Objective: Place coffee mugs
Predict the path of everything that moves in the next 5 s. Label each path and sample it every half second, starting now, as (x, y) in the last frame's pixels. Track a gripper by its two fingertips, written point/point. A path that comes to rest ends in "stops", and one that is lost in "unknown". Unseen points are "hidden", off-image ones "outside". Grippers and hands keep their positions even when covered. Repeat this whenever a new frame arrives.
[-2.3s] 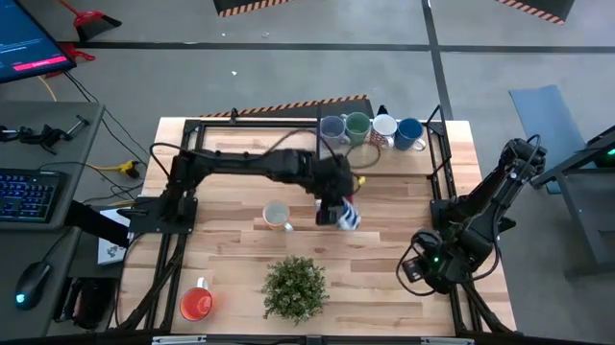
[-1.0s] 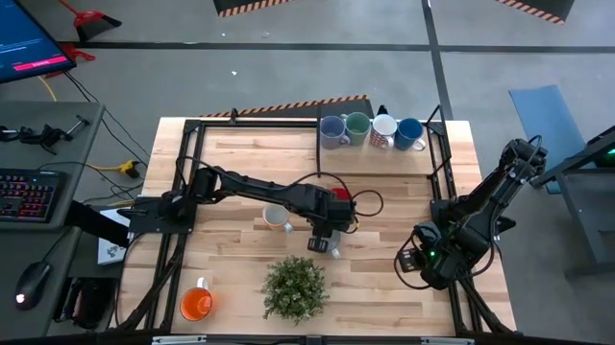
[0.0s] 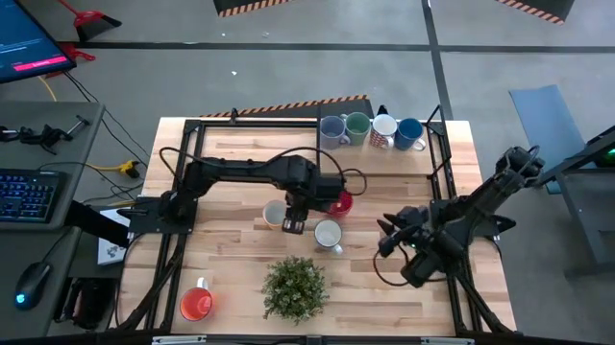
red mug: (337, 203) (337, 203) (337, 203) (337, 203) (337, 203) (337, 203) (337, 203) (337, 203) (344, 199) (348, 181) (347, 161)
robot's left gripper: (301, 205)/(299, 214) (255, 199)/(254, 208) (241, 192)/(242, 201) (238, 193)/(239, 201) (237, 190)/(239, 199) (228, 188)/(231, 197) (226, 186)/(229, 195) (226, 186)/(229, 194) (226, 184)/(229, 193) (226, 181)/(229, 190) (222, 181)/(224, 190)
robot's right gripper: (378, 219)/(383, 215) (365, 190)/(371, 186) (345, 184)/(349, 181) (344, 190)/(348, 186) (336, 177)/(339, 172) (340, 191)/(345, 182) (340, 198)/(345, 189) (342, 198)/(346, 193) (351, 192)/(351, 192) (365, 173)/(365, 173) (358, 159)/(358, 159)

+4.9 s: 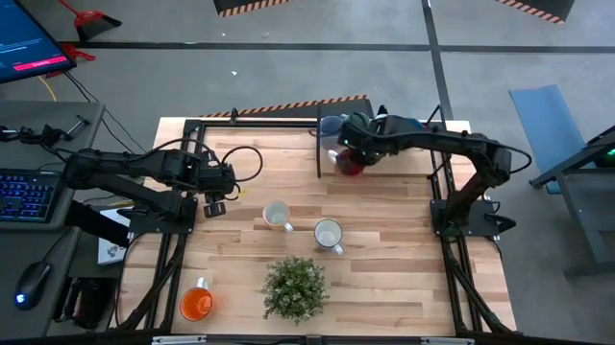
red mug: (349, 162) (341, 157) (335, 156) (336, 155) (336, 155) (336, 155) (333, 155) stops
robot's left gripper: (222, 181)/(224, 190) (222, 181)/(224, 190) (222, 181)/(224, 190) (222, 181)/(224, 190) (222, 181)/(224, 190) (223, 181)/(224, 190) (223, 181)/(224, 190) (223, 181)/(224, 190) (223, 181)/(224, 190) (222, 184)/(224, 193) (217, 214)/(218, 223)
robot's right gripper: (360, 161)/(360, 161) (352, 156)/(352, 156) (346, 155)/(346, 155) (346, 154)/(346, 154) (348, 154)/(348, 154) (347, 152)/(349, 152) (342, 150)/(346, 149) (340, 149)/(345, 148) (338, 140)/(343, 139) (342, 195)/(345, 190) (365, 215)/(368, 210)

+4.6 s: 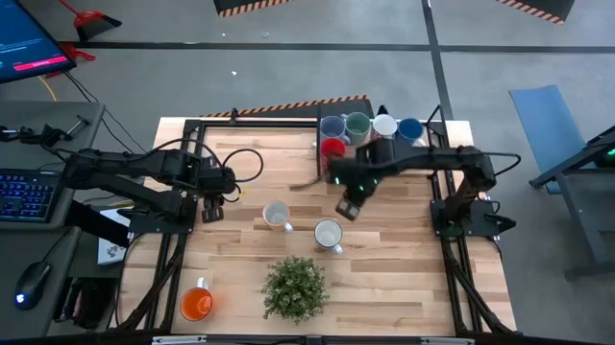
orange mug: (196, 303) (196, 303) (196, 303) (196, 303) (197, 302) (199, 301) (202, 300) (218, 276) (234, 253) (279, 203) (323, 186)
robot's left gripper: (222, 190)/(223, 199) (217, 221)/(217, 230) (201, 251)/(202, 260) (197, 271)/(197, 281) (197, 285)/(196, 294) (204, 286)/(203, 296) (205, 286)/(205, 295) (208, 287)/(208, 288) (225, 242)/(225, 242) (271, 187)/(271, 188) (317, 170)/(317, 170)
robot's right gripper: (353, 199)/(356, 194) (372, 219)/(375, 214) (396, 227)/(401, 224) (406, 236)/(411, 233) (406, 237)/(411, 234) (405, 238)/(410, 235) (405, 238)/(410, 235) (405, 238)/(410, 235) (402, 237)/(407, 235) (403, 246)/(409, 244) (405, 255)/(410, 254)

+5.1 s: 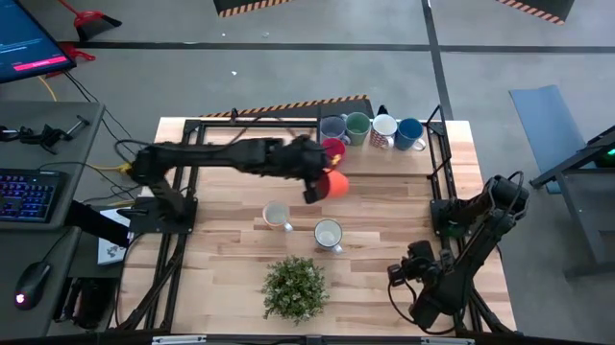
orange mug: (332, 185) (337, 193) (343, 202) (343, 207) (343, 208) (343, 209) (341, 209) (339, 209) (339, 208) (342, 204) (344, 201)
robot's left gripper: (326, 170)/(326, 170) (345, 178)/(345, 179) (343, 190)/(343, 190) (343, 197)/(344, 198) (345, 198)/(345, 198) (345, 198)/(345, 198) (345, 197)/(345, 197) (340, 197)/(340, 197) (341, 195)/(341, 199) (341, 190)/(341, 198) (351, 177)/(352, 186)
robot's right gripper: (405, 256)/(410, 254) (400, 264)/(405, 263) (398, 265)/(403, 264) (396, 266)/(401, 265) (395, 269)/(400, 268) (395, 270)/(399, 268) (394, 270)/(399, 269) (394, 270)/(399, 269) (393, 272)/(398, 271) stops

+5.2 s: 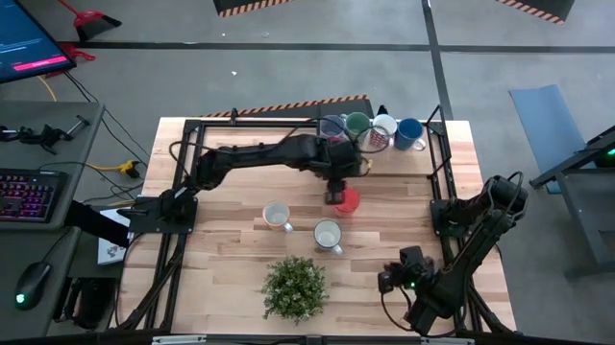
orange mug: (344, 201) (344, 201) (344, 201) (344, 201) (344, 201) (344, 201) (344, 201) (344, 201) (344, 201) (352, 196) (369, 187)
robot's left gripper: (344, 173)/(345, 184) (289, 189)/(288, 200) (232, 199)/(232, 210) (225, 204)/(227, 214) (223, 204)/(226, 214) (215, 211)/(217, 221) (211, 215)/(214, 225) (211, 217)/(214, 227) stops
robot's right gripper: (386, 264)/(390, 263) (361, 196)/(366, 194) (385, 139)/(391, 138) (362, 123)/(366, 120) (354, 155)/(361, 150) (347, 184)/(355, 176) (352, 197)/(360, 187) (348, 205)/(357, 198) (348, 200)/(355, 194) (350, 198)/(350, 198) (370, 189)/(370, 189)

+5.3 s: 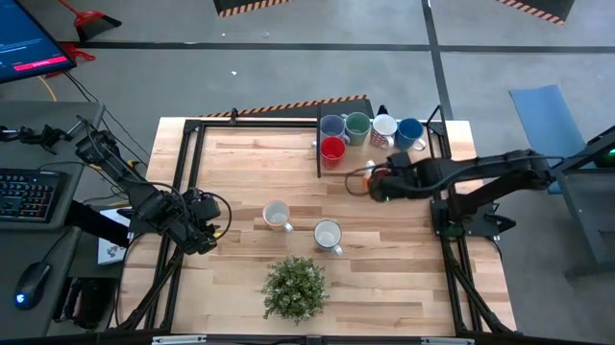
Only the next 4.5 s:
orange mug: (379, 181) (369, 168) (361, 165) (361, 161) (360, 158) stops
robot's right gripper: (389, 178)/(389, 178) (379, 162)/(379, 162) (371, 163)/(371, 163) (371, 157)/(371, 157) (370, 156)/(370, 156) stops

